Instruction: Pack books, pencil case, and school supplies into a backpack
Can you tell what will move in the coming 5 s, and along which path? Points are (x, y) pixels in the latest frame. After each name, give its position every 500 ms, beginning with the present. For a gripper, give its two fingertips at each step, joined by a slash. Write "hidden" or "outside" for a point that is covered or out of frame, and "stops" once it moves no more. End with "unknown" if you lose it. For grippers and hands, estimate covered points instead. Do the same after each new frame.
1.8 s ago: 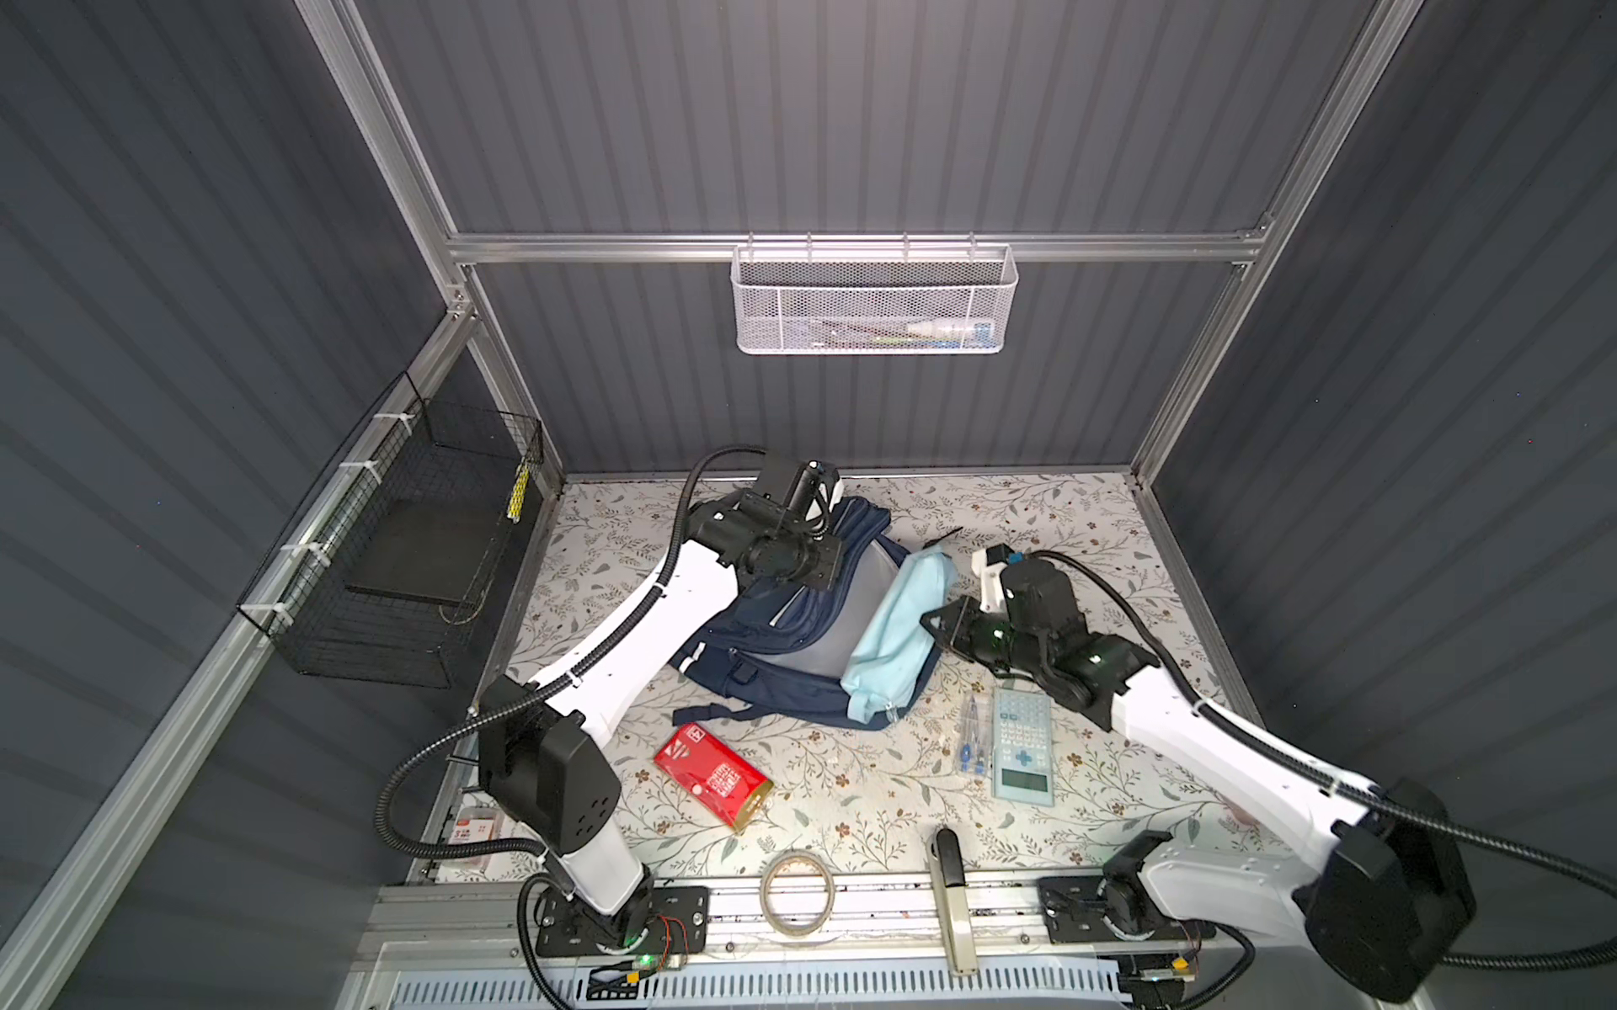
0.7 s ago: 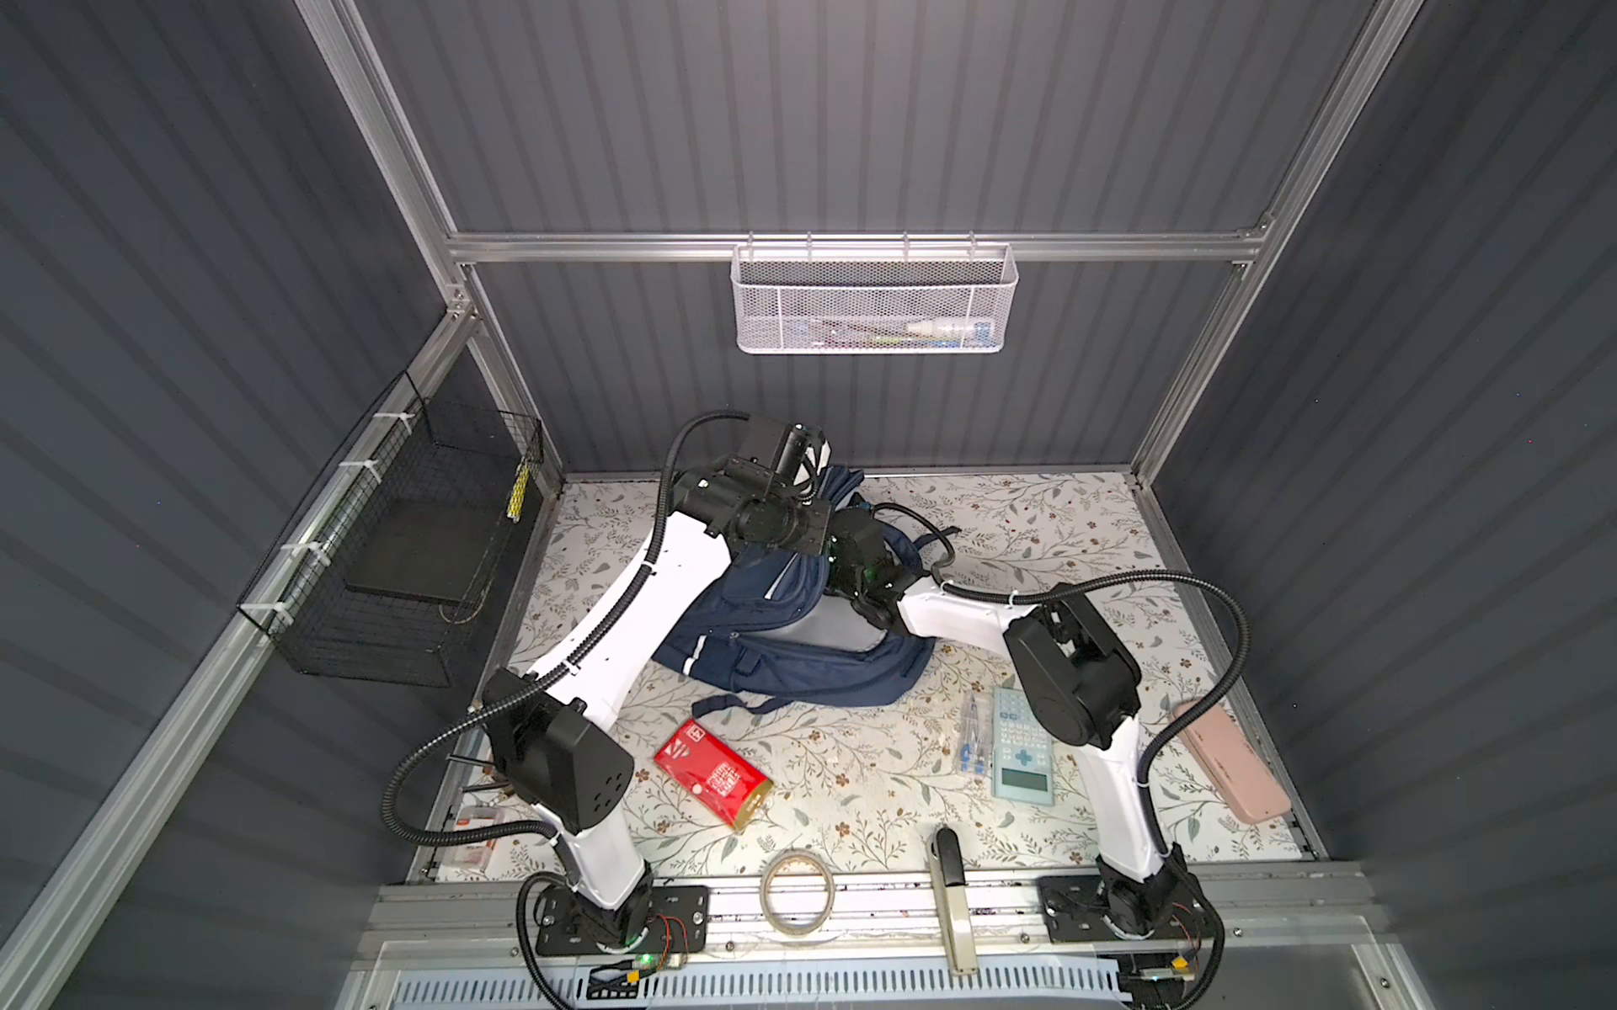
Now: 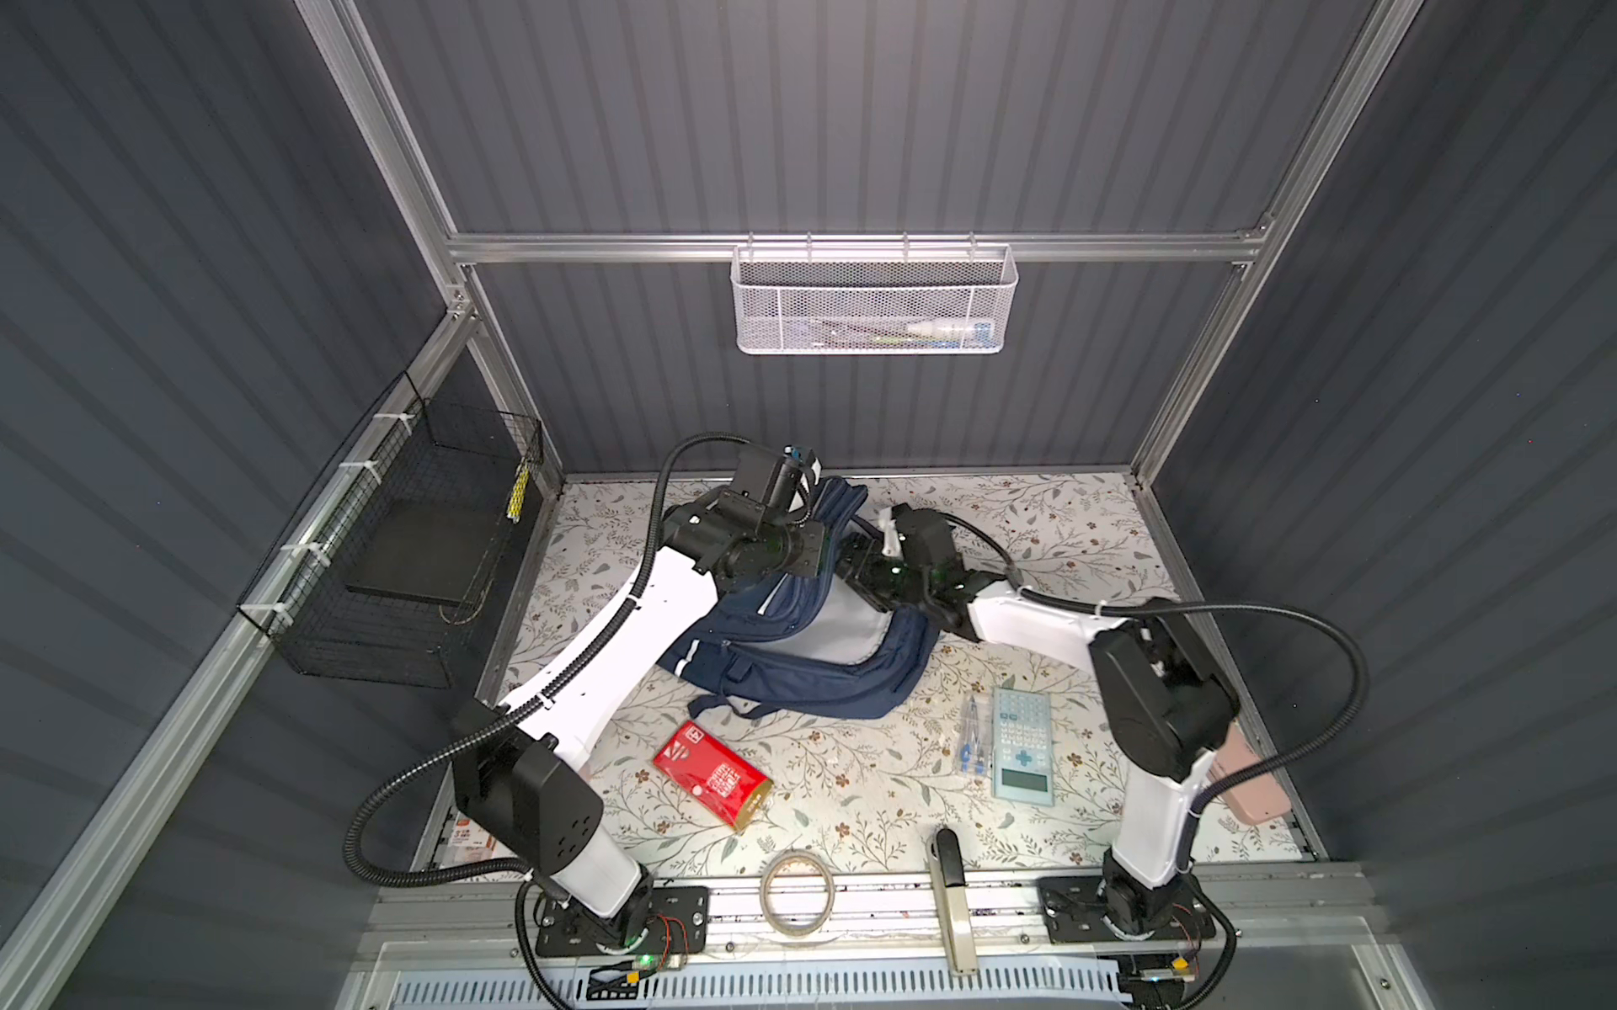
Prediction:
small clear pack of blue pens: (970, 735) (970, 735) (970, 735) (970, 735) (960, 731) (937, 697) (912, 655) hidden hidden hidden hidden
robot's left gripper: (807, 544)/(810, 545) (820, 563)/(822, 563) (823, 571)/(825, 571) (826, 580)/(827, 580) (827, 582)/(828, 582) (827, 583)/(828, 583) (831, 574)/(833, 574) (827, 538)/(828, 539) (819, 525)/(821, 525) (826, 537)/(828, 537) (828, 549)/(830, 549)
robot's right gripper: (820, 556)/(847, 579) (910, 652)/(953, 667) (937, 736)/(987, 752) (940, 737)/(990, 750) (928, 725)/(973, 728) (935, 728)/(959, 725) (926, 682)/(952, 682) (822, 581)/(842, 588) (786, 570)/(804, 579) (811, 585)/(850, 601) (847, 583)/(898, 600)

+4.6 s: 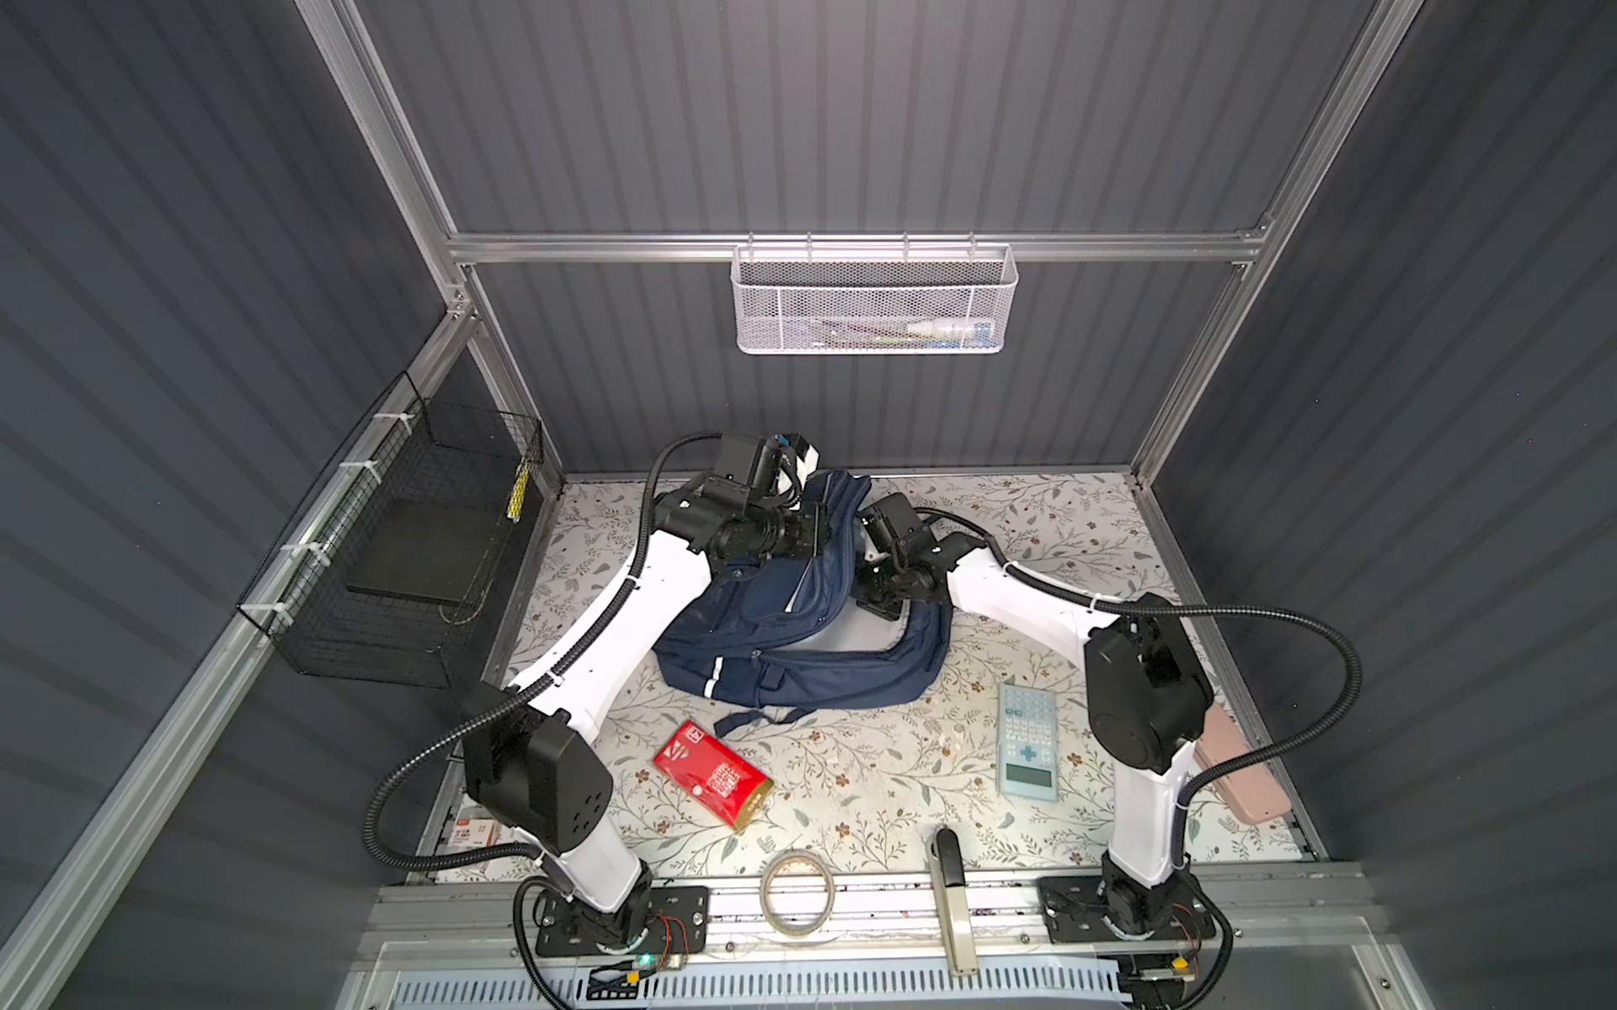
pale blue calculator: (1026, 742) (1026, 742) (1026, 742) (1026, 742) (1025, 742) (1024, 742) (1022, 741) (993, 697) (920, 608) (874, 591) hidden
robot's left gripper: (827, 538)/(829, 538) (830, 552)/(832, 552) (839, 574)/(840, 574) (838, 576)/(839, 576) (837, 577)/(839, 577) (837, 577)/(839, 577) (837, 578)/(838, 578) (839, 579)/(840, 579) (839, 564)/(840, 564) stops
robot's right gripper: (815, 584)/(856, 600) (853, 584)/(904, 600) (968, 656)/(1027, 671) (1009, 726)/(1073, 746) (999, 711)/(1062, 721) (993, 714)/(1052, 722) (993, 716)/(1046, 723) (984, 668)/(1036, 678) (879, 543)/(923, 558) (817, 546)/(856, 568) (833, 559)/(878, 586)

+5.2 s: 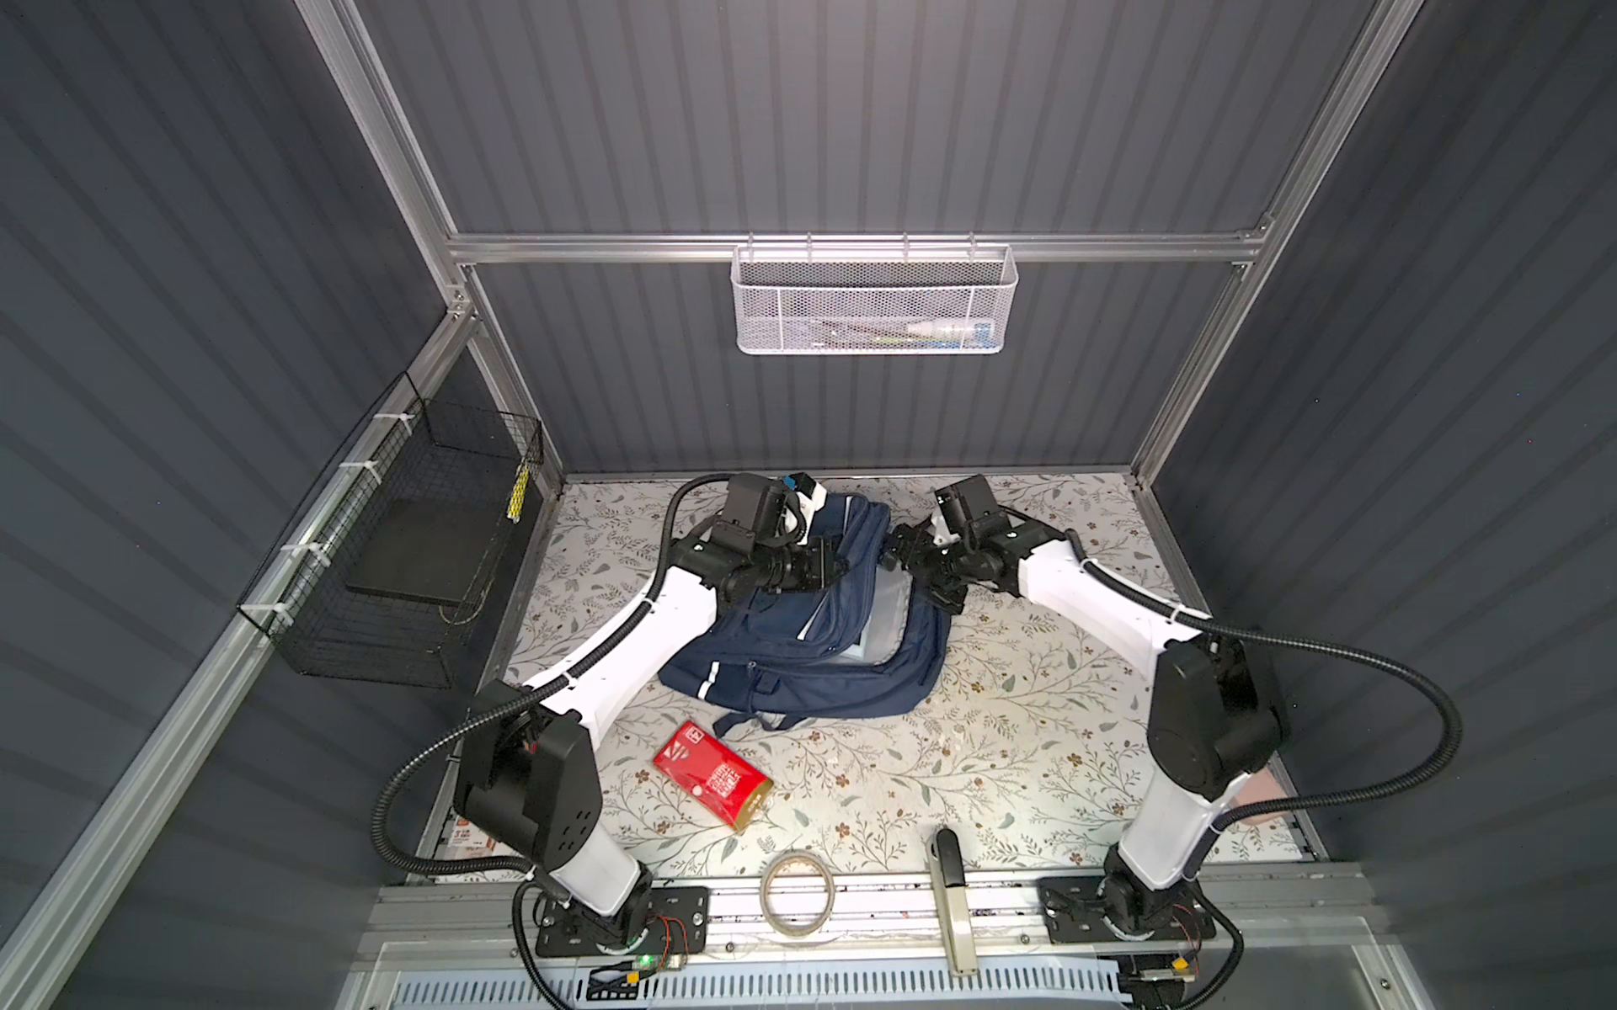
robot's left gripper: (843, 569)/(844, 569) (869, 620)/(877, 620) (791, 571)/(848, 566) (703, 643)/(744, 614) (714, 658)/(727, 633) (715, 667)/(723, 645) (727, 682)/(735, 657) (730, 677)/(739, 650) (737, 654)/(737, 653) stops
robot's right gripper: (873, 562)/(917, 592) (915, 591)/(961, 621) (928, 604)/(980, 620) (873, 660)/(925, 663) (784, 686)/(827, 677) (765, 691)/(805, 683) (757, 693)/(796, 684) (752, 704)/(792, 694) (748, 700)/(788, 692) (747, 688)/(773, 688) (760, 686)/(762, 686)

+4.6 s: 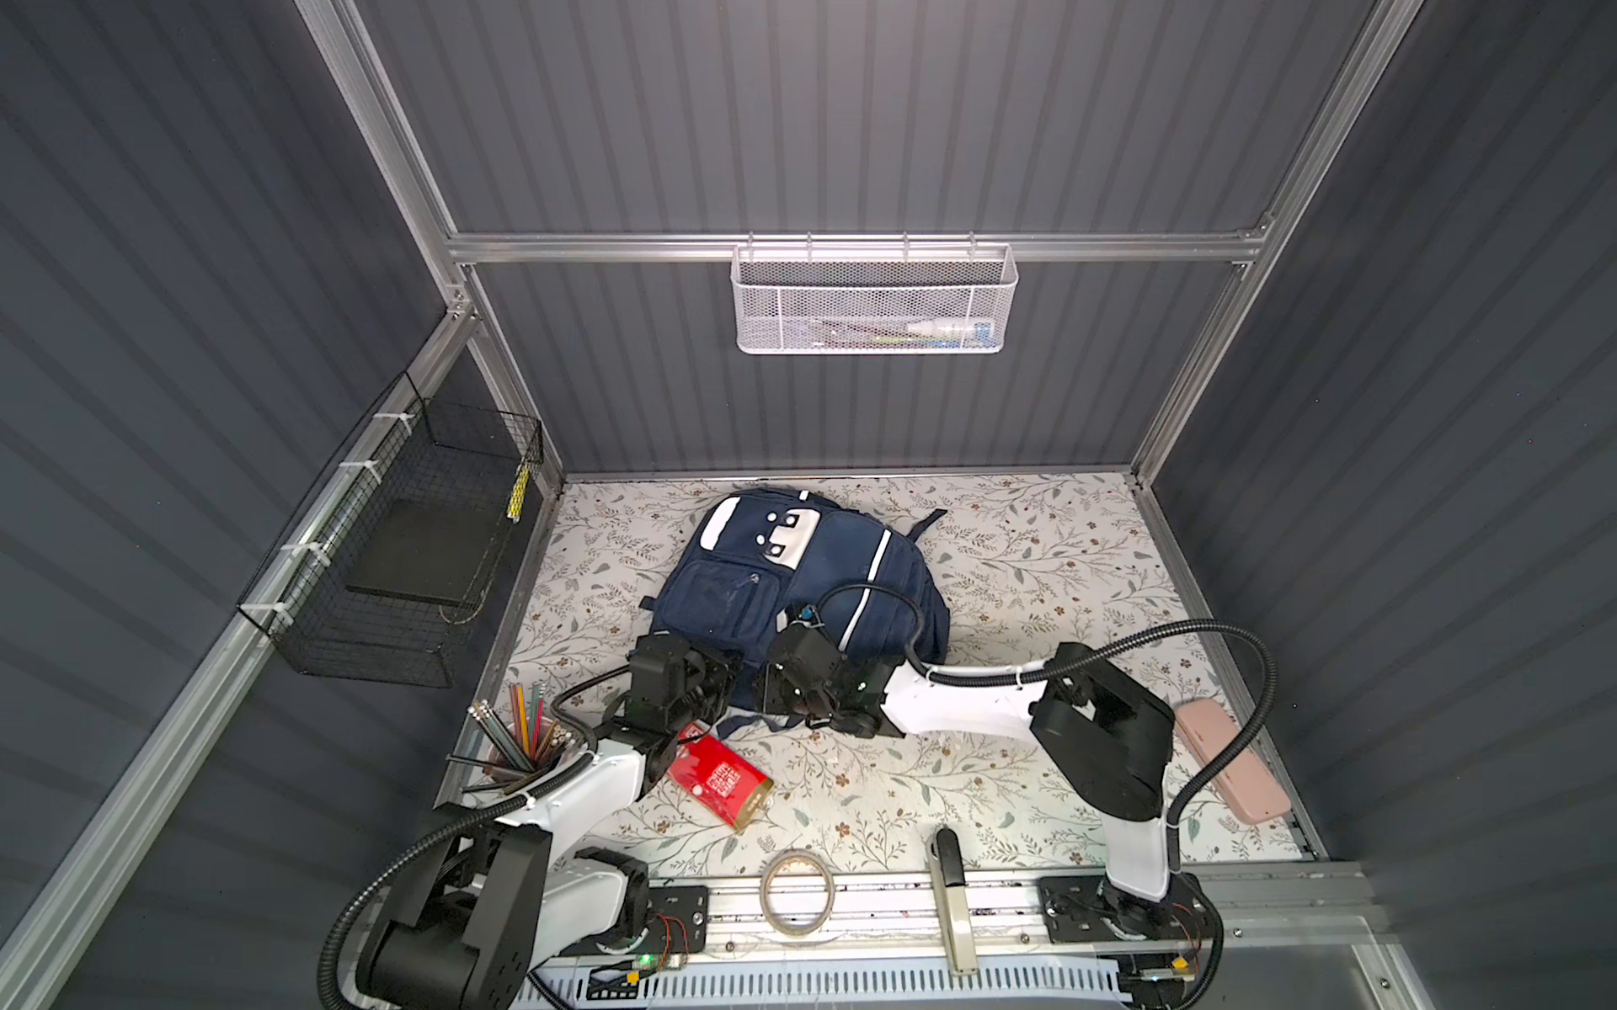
robot's left gripper: (741, 656)/(741, 656) (740, 662)/(740, 661) (738, 662)/(738, 661) (735, 662)/(735, 661) (738, 662)/(738, 661) (727, 666)/(737, 648) (696, 636)/(721, 588) (741, 674)/(755, 638) (745, 669)/(758, 631) (754, 660)/(759, 642) (759, 655)/(760, 653)
robot's right gripper: (750, 685)/(769, 685) (767, 689)/(770, 689) (799, 699)/(801, 699) (844, 700)/(846, 700) (903, 674)/(905, 674) (907, 696)/(909, 695) (799, 700)/(801, 699) (771, 687)/(773, 687) stops

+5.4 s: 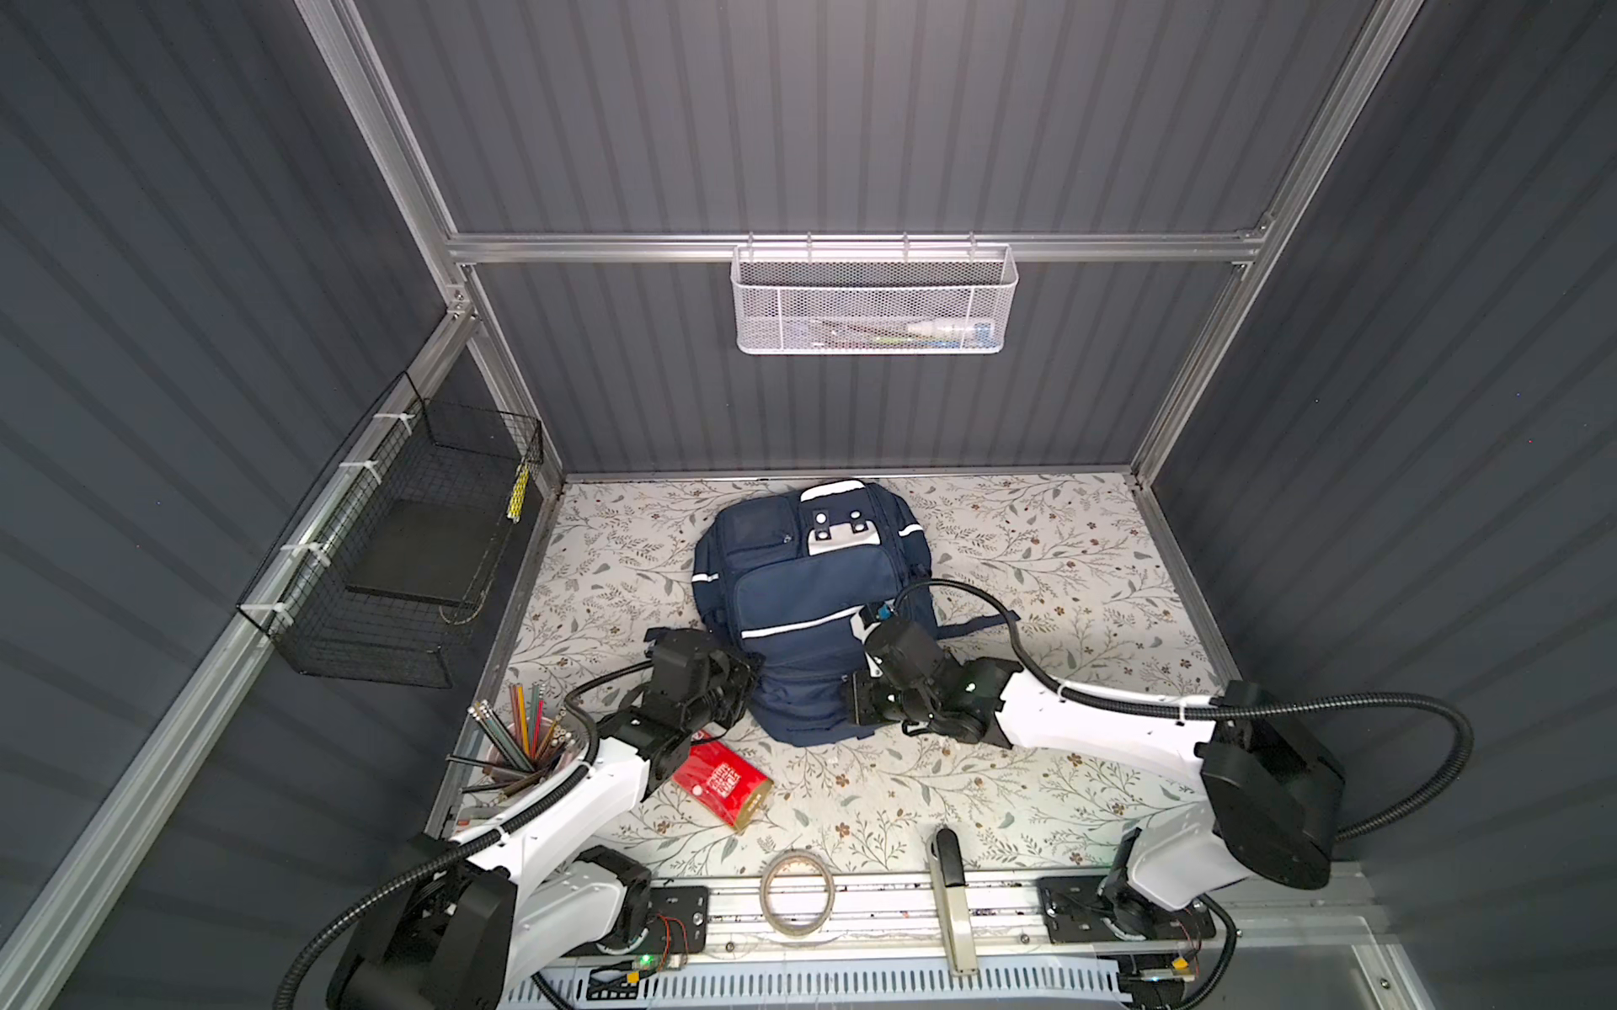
navy blue backpack: (814, 609) (811, 614) (840, 616) stops
robot's left gripper: (756, 661)/(756, 658) (747, 662)/(748, 659) (733, 641)/(746, 614) (734, 668)/(748, 634) (765, 664)/(776, 635) (781, 670)/(790, 646) (789, 659)/(789, 658) (796, 663)/(796, 662) (793, 662)/(793, 661) (779, 673)/(788, 653) (788, 648)/(804, 626)
robot's right gripper: (841, 692)/(843, 692) (903, 669)/(904, 669) (872, 713)/(874, 713) (796, 687)/(798, 686) (795, 696)/(797, 696) (796, 696)/(798, 696) (805, 694)/(807, 694) (877, 669)/(879, 668) (918, 642)/(920, 642) (936, 639)/(966, 641) (923, 609)/(959, 611)

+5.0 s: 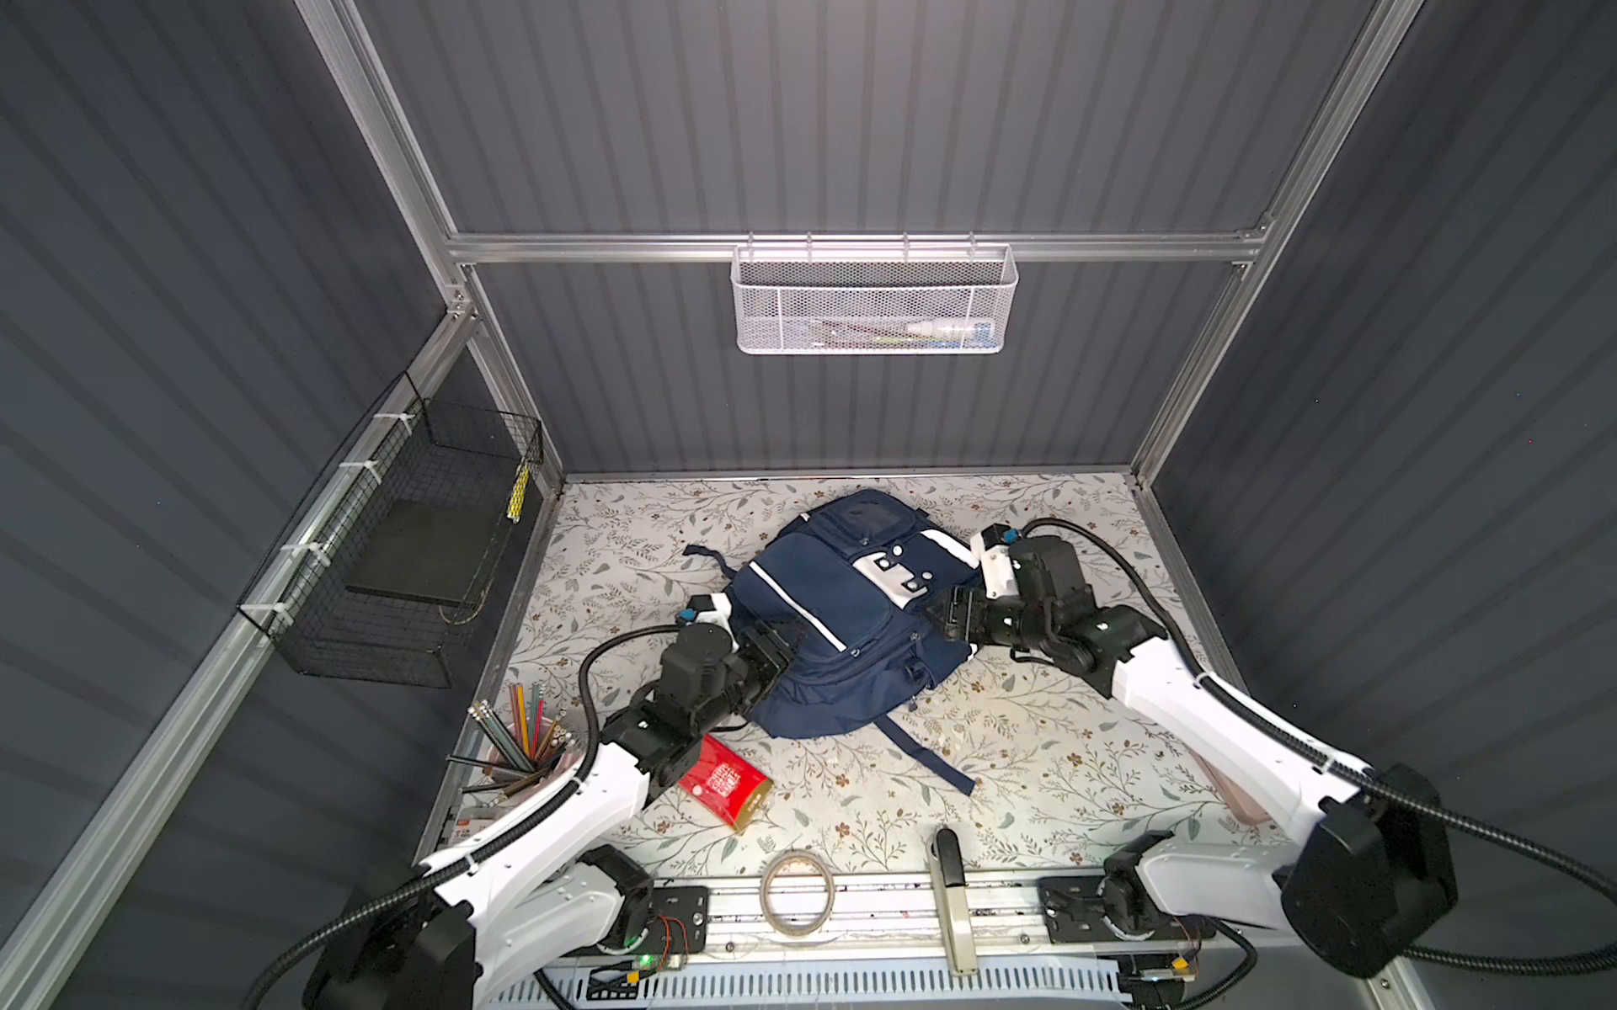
robot's left gripper: (788, 648)/(804, 626) (789, 667)/(817, 637) (763, 639)/(775, 626) (750, 616)/(763, 603) (792, 680)/(812, 664) (783, 661)/(795, 650) (792, 655)/(807, 642) (803, 650)/(809, 645) (802, 651)/(805, 648) (782, 654)/(782, 654) (772, 657)/(779, 652)
robot's right gripper: (923, 609)/(960, 612) (863, 609)/(896, 610) (852, 618)/(857, 618) (847, 617)/(849, 617) (839, 612)/(841, 612) (838, 613)/(840, 613) (839, 612)/(841, 613) stops

